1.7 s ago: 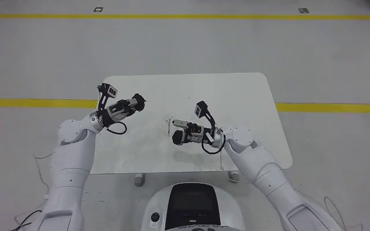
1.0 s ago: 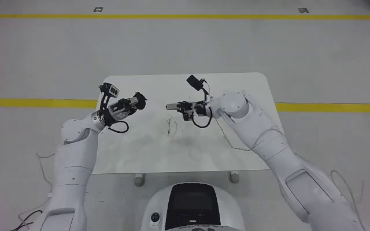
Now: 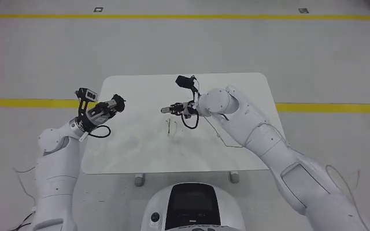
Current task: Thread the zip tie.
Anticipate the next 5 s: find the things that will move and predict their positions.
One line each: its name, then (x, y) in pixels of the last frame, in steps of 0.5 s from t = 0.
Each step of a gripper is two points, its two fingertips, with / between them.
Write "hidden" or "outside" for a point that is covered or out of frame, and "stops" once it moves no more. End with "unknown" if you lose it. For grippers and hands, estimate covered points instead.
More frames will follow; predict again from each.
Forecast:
black zip tie: (169, 127) (169, 127) (169, 127) (169, 127) hidden hidden hidden hidden hidden (168, 138) hidden
robot's right gripper: (160, 111)/(185, 113) (152, 121)/(180, 119) (149, 122)/(178, 120) (144, 129)/(173, 125) (154, 128)/(167, 126) (164, 126)/(164, 126) (162, 128)/(162, 128) (165, 128)/(166, 128) (165, 136)/(166, 136) (167, 136)/(168, 136) (166, 137)/(171, 135)

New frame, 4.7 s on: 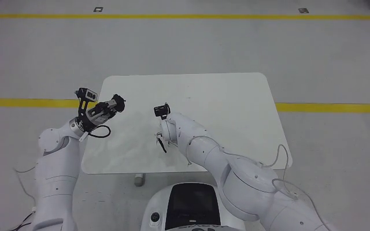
black zip tie: hidden hidden hidden hidden hidden hidden hidden hidden (165, 121) (167, 114) (159, 89)
robot's left gripper: (123, 99)/(123, 99) (123, 99)/(123, 99) (123, 99)/(123, 99) (123, 99)/(123, 99) (123, 99)/(123, 99) (123, 99)/(123, 99) (123, 99)/(123, 99) (123, 99)/(123, 99) (123, 99)/(123, 99) (123, 99)/(123, 99) (130, 106)/(130, 105)
robot's right gripper: (167, 133)/(169, 133) (168, 137)/(169, 137) (169, 138)/(169, 138) (168, 139)/(170, 139) (169, 140)/(170, 139) (170, 138)/(171, 138) (167, 134)/(168, 134) (165, 128)/(166, 128) (165, 119)/(166, 119) (167, 114)/(167, 114) (158, 90)/(159, 90)

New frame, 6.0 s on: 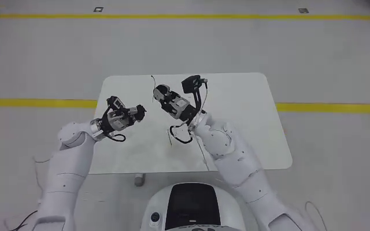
black zip tie: (154, 88) (152, 88) (155, 101) (158, 114) (154, 119) (151, 126) stops
robot's left gripper: (145, 109)/(145, 109) (146, 109)/(146, 109) (139, 113)/(139, 112) (142, 117)/(141, 117) (151, 126)/(150, 126) stops
robot's right gripper: (153, 90)/(154, 90) (151, 90)/(151, 90) (152, 106)/(152, 106) (159, 115)/(159, 115) (153, 124)/(153, 123) (151, 128)/(152, 128) (148, 127)/(148, 127) stops

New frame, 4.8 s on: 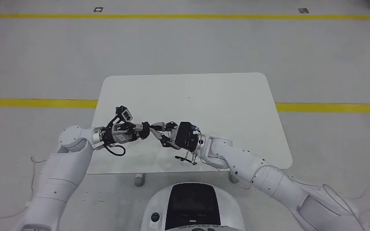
black zip tie: (148, 126) (148, 127) (150, 127) (151, 127) (149, 120) (147, 111) (146, 105) (145, 103) (145, 101) (144, 100) (144, 98)
robot's left gripper: (151, 128)/(151, 128) (151, 128)/(151, 128) (151, 128)/(151, 128) (151, 128)/(151, 128) (151, 128)/(151, 128) (147, 114)/(147, 114) (150, 111)/(150, 111) (148, 109)/(148, 109) (151, 108)/(150, 107) (153, 107)/(153, 106) (150, 102)/(150, 102)
robot's right gripper: (148, 128)/(149, 128) (148, 130)/(148, 130) (149, 131)/(150, 130) (150, 131)/(150, 130) (153, 152)/(167, 116) (159, 143)/(176, 108) (167, 128)/(182, 97) (175, 108)/(189, 76) (174, 108)/(188, 76) (170, 117)/(184, 82) (167, 118)/(181, 83)

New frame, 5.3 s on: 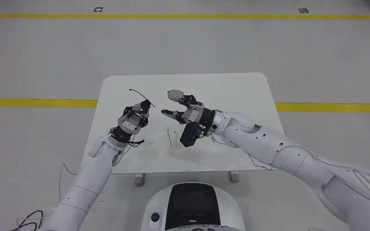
black zip tie: (143, 97) (143, 97) (143, 97) (144, 97) (146, 99) (149, 101) (153, 104) (154, 106) (155, 108) (156, 111) (157, 112)
robot's right gripper: (162, 115)/(170, 90) (156, 114)/(160, 100) (153, 111)/(155, 103) (152, 107)/(153, 104) (155, 103)/(155, 103) (158, 103)/(158, 102) (158, 106)/(158, 106) (158, 107)/(158, 107) (158, 110)/(158, 110) (157, 112)/(157, 112) (157, 113)/(157, 113)

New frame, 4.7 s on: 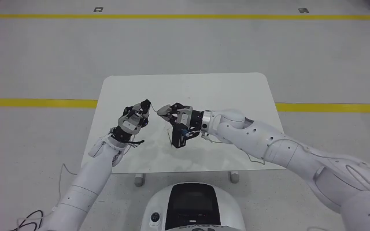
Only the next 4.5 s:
black zip tie: (156, 111) (157, 112) (158, 113) (156, 114) (153, 115) (154, 116) (161, 120) (165, 122) stops
robot's left gripper: (150, 102)/(149, 102) (150, 102)/(149, 102) (150, 102)/(149, 102) (150, 102)/(149, 102) (150, 102)/(150, 101) (154, 111)/(154, 111) (164, 116)/(164, 116) stops
robot's right gripper: (157, 112)/(157, 112) (159, 113)/(159, 113) (162, 116)/(162, 116) (174, 121)/(174, 121) (176, 137)/(179, 106) (193, 117)/(209, 84) (196, 110)/(217, 81) stops

